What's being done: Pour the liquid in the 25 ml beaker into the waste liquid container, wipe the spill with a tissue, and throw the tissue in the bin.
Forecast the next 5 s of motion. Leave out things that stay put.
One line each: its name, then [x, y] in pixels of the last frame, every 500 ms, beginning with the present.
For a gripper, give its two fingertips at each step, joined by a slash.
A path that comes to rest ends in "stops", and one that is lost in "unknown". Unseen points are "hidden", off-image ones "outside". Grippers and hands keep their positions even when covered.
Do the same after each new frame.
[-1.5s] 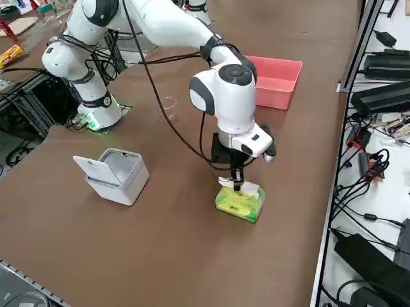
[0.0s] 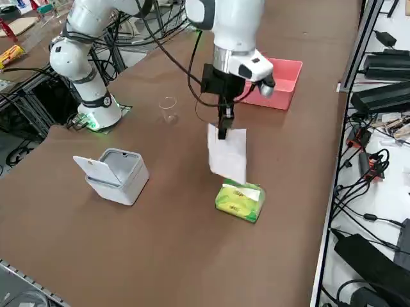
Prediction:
white paper tissue: [227, 153] [236, 136] [245, 118] [253, 100] [261, 94] [261, 95] [261, 96] [261, 98] [262, 100] [262, 103] [261, 106]
gripper: [221, 134]/[221, 134] [226, 113]/[226, 113] [244, 90]/[244, 90] [254, 79]/[254, 79] [260, 78]/[260, 78] [261, 78]/[261, 78] [260, 82]/[260, 81] [261, 85]/[260, 85] [262, 89]/[261, 88] [262, 89]/[262, 89] [262, 92]/[262, 92]

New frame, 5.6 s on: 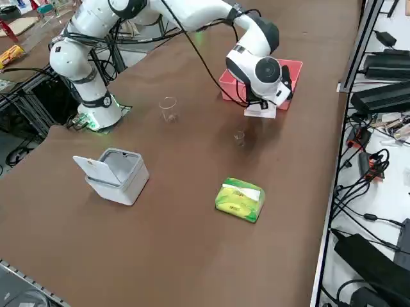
gripper: [261, 98]/[261, 98] [259, 101]/[259, 101] [256, 105]/[256, 104] [256, 107]/[256, 106] [256, 107]/[256, 106] [257, 107]/[257, 106] [259, 107]/[258, 106] [260, 107]/[260, 106] [261, 107]/[261, 107] stops

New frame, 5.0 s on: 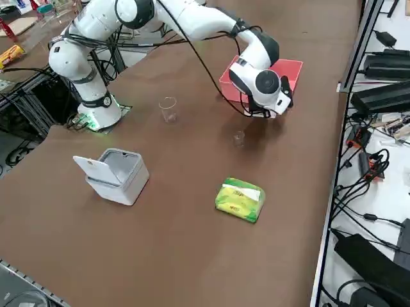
white paper tissue: [261, 113] [264, 113] [267, 113] [268, 110] [266, 106] [263, 102] [257, 97] [255, 93] [252, 90] [237, 97] [221, 103]
gripper: [263, 107]/[263, 107] [267, 107]/[267, 107] [271, 106]/[271, 106] [274, 109]/[274, 108] [269, 104]/[269, 104] [260, 89]/[260, 89] [256, 86]/[255, 85] [256, 83]/[255, 83] [251, 79]/[251, 79] [249, 75]/[249, 74] [235, 78]/[235, 77]

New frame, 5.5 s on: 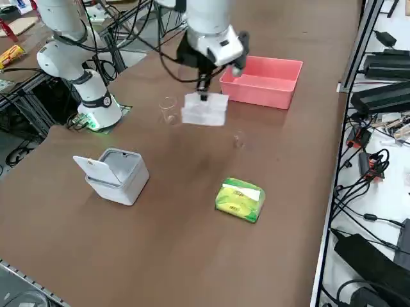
white paper tissue: [205, 109] [171, 131] [152, 140] [137, 145] [122, 149] [118, 152] [117, 155] [116, 157] hidden hidden hidden
gripper: [202, 99]/[202, 98] [168, 122]/[168, 121] [152, 124]/[153, 123] [130, 128]/[131, 127] [117, 135]/[118, 134] [109, 141]/[111, 139] [109, 146]/[113, 139] [108, 152]/[122, 131] [145, 124]/[156, 102] [171, 72]/[185, 55] [176, 47]/[193, 31]

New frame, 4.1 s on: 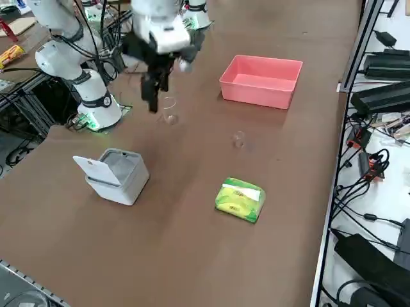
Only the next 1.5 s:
gripper: [153, 111]/[165, 91] [174, 63]/[189, 46] [176, 44]/[194, 29] [175, 39]/[194, 24]

